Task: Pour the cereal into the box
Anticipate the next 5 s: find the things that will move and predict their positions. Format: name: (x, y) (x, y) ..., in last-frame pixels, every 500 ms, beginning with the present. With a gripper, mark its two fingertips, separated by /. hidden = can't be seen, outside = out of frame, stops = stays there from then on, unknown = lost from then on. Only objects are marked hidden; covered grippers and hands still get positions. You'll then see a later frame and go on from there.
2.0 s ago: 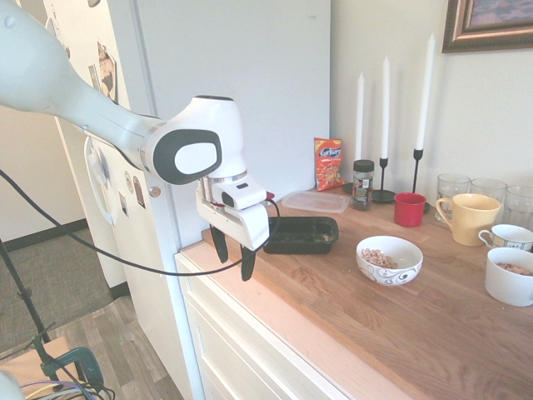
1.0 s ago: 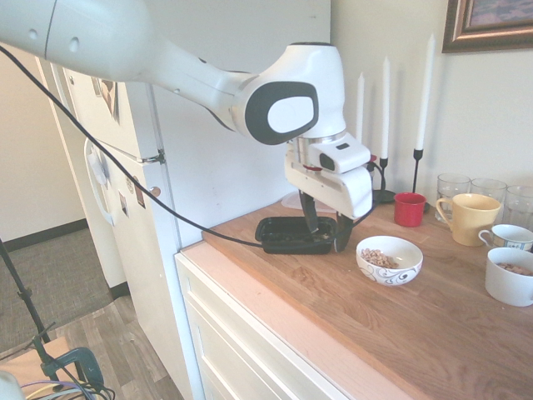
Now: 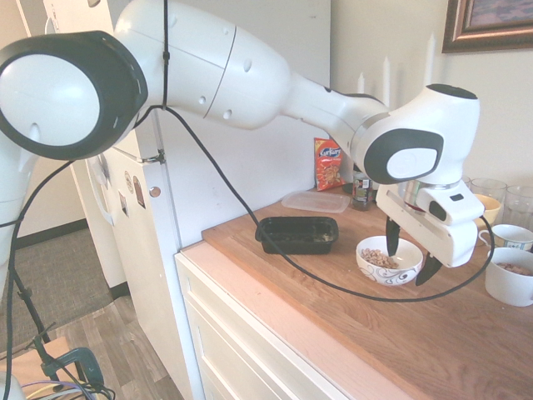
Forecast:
white patterned bowl: (389, 260) (389, 260) (389, 260) (388, 259) (383, 256) (381, 250) (376, 226) (354, 197) (333, 197) (326, 208) (318, 212)
cereal pieces: (379, 259) (379, 259) (379, 259) (378, 259) (374, 256) (373, 250) (373, 233) hidden hidden hidden hidden
robot gripper: (391, 256)/(418, 284) (391, 272)/(415, 302) (393, 274)/(410, 299) (396, 272)/(404, 290) (395, 268)/(399, 281) (395, 259)/(399, 272) (393, 232)/(398, 244) (370, 196)/(379, 208) (347, 190)/(356, 202) (337, 199)/(346, 210) (327, 202)/(336, 209)

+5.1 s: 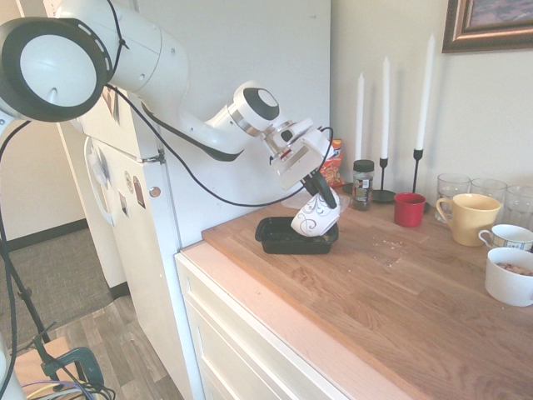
white patterned bowl: (316, 212) (315, 213) (319, 211) (324, 208) (328, 204) (328, 197) (327, 196) (331, 196) (338, 197) (354, 206) (373, 230)
robot gripper: (324, 202)/(334, 208) (320, 200)/(331, 203) (321, 195)/(333, 197) (323, 190)/(337, 190) (324, 184)/(337, 181) (321, 179)/(334, 173) (318, 177)/(330, 170) (326, 180)/(339, 177) (342, 183)/(355, 188) (369, 202)/(379, 213) (389, 234)/(395, 247)

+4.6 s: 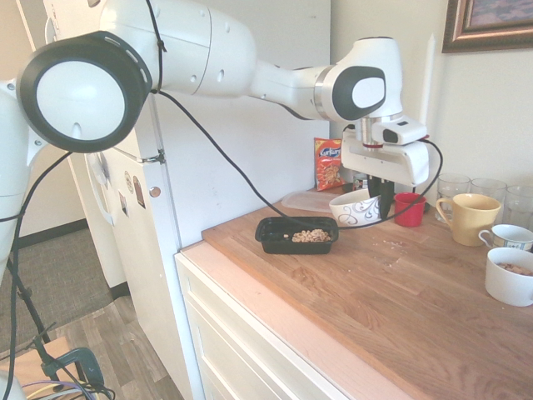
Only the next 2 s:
white patterned bowl: (358, 208) (377, 235) (394, 259) (400, 267) (400, 267)
robot gripper: (375, 206)/(384, 219) (392, 241)/(398, 254) (408, 271)/(410, 285) (413, 280)/(415, 294) (412, 280)/(416, 295)

